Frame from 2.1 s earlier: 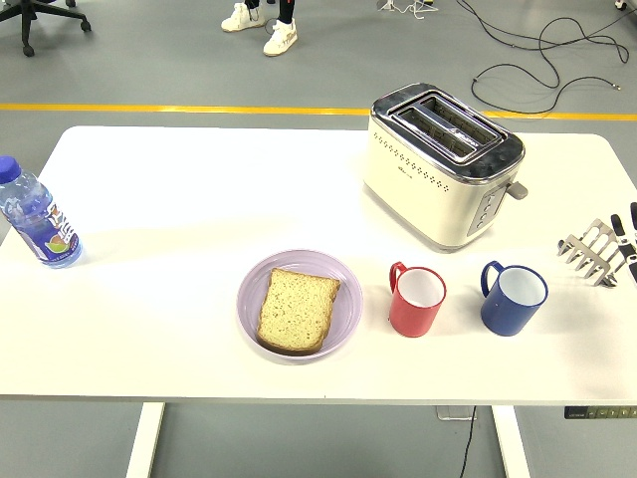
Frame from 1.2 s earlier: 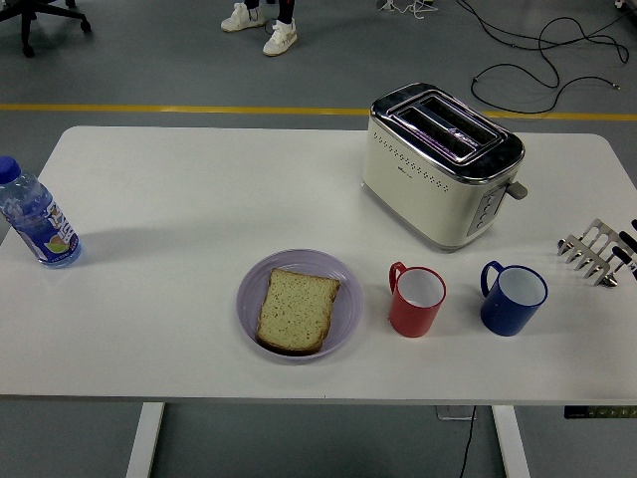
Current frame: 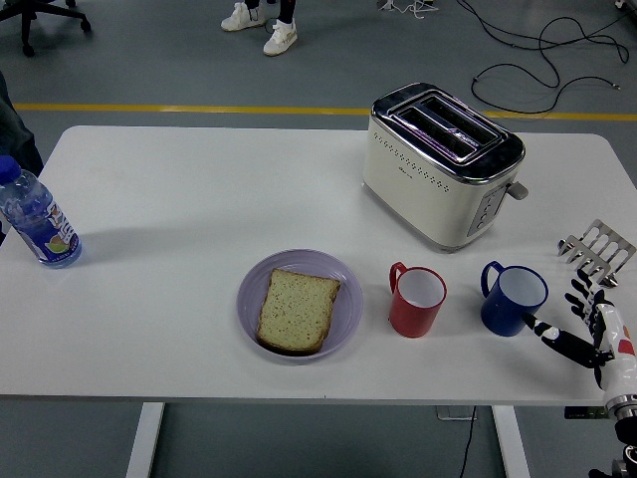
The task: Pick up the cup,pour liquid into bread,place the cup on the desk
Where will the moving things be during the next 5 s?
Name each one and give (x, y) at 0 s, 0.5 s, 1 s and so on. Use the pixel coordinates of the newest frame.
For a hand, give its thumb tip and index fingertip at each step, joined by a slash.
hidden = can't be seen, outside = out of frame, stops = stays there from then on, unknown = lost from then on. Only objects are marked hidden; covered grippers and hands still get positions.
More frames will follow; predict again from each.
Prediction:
blue mug: (514, 299) (514, 299) (514, 299) (514, 299) (513, 298) (513, 295) (515, 294) (518, 294) (532, 284) (548, 247) (515, 221)
five-fingered robot hand: (525, 317)/(579, 271) (511, 314)/(560, 265) (497, 315)/(546, 267) (496, 311)/(545, 269) (491, 305)/(541, 264) (486, 297)/(536, 259) (488, 297)/(530, 264) (492, 293)/(530, 269) (509, 282)/(550, 263) (523, 248)/(569, 221) (489, 230)/(538, 194)

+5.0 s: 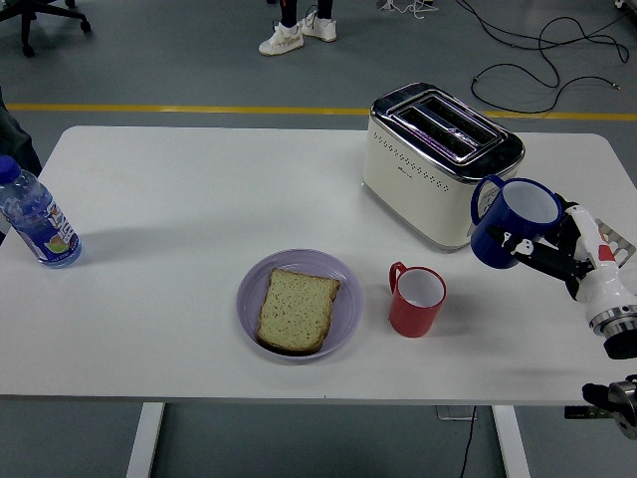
blue mug: (515, 221) (443, 228) (397, 208) (338, 214) (318, 214) (314, 209) (317, 196) (322, 185) (324, 173) (324, 207) (334, 251)
five-fingered robot hand: (489, 230)/(538, 194) (419, 249)/(453, 191) (374, 235)/(401, 174) (323, 249)/(332, 183) (311, 247)/(301, 185) (316, 239)/(293, 182) (324, 222)/(293, 173) (330, 210)/(298, 164) (332, 199)/(303, 151) (326, 236)/(304, 179) (326, 281)/(323, 213)

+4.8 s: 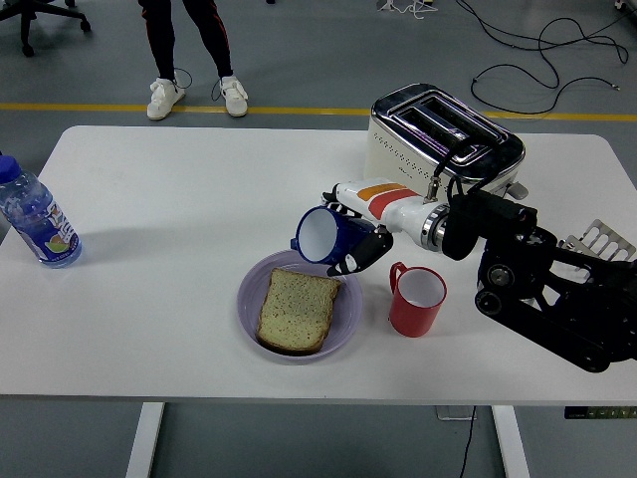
blue mug: (334, 237) (333, 273) (402, 191) (487, 132) (555, 163) (566, 218) (547, 251) (538, 277) (530, 282) (521, 286) (517, 289)
five-fingered robot hand: (328, 272)/(320, 202) (323, 296)/(327, 228) (385, 207)/(414, 150) (463, 142)/(512, 99) (529, 167)/(584, 143) (538, 224)/(589, 196) (519, 257)/(567, 230) (511, 283)/(556, 255) (502, 287)/(547, 260) (494, 292)/(538, 264) (490, 294)/(533, 267)

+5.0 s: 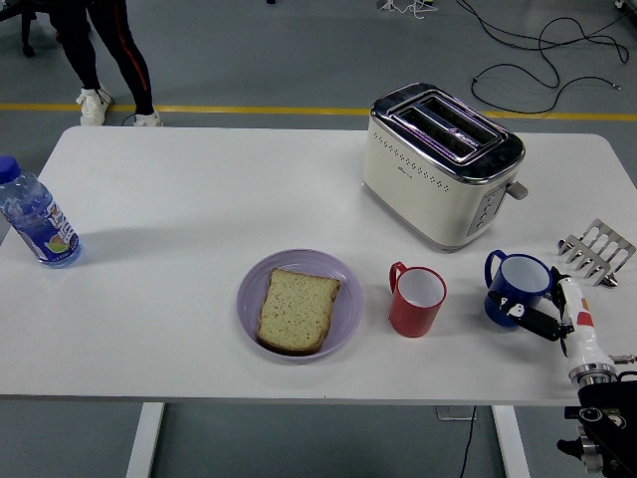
five-fingered robot hand: (490, 294)/(533, 267) (489, 297)/(532, 269) (488, 299)/(530, 267) (491, 299)/(529, 259) (496, 297)/(541, 256) (513, 270)/(564, 226) (531, 235)/(590, 186) (540, 225)/(598, 178) (543, 224)/(589, 183) (548, 221)/(592, 182) (559, 212)/(605, 175)

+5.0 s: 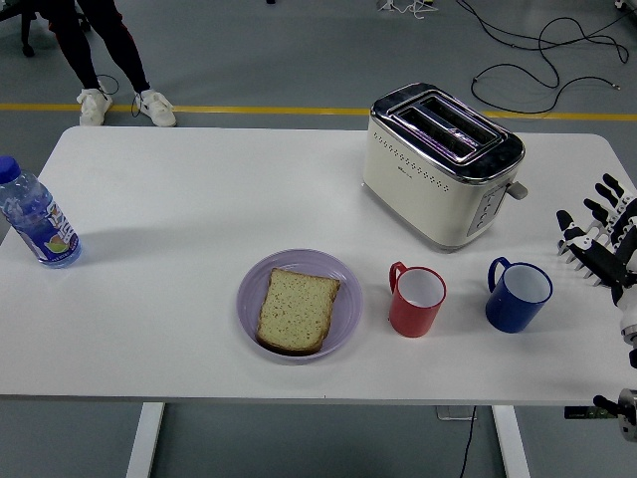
robot's right hand: (578, 197) outside outside outside outside outside (635, 227) (635, 230) stops

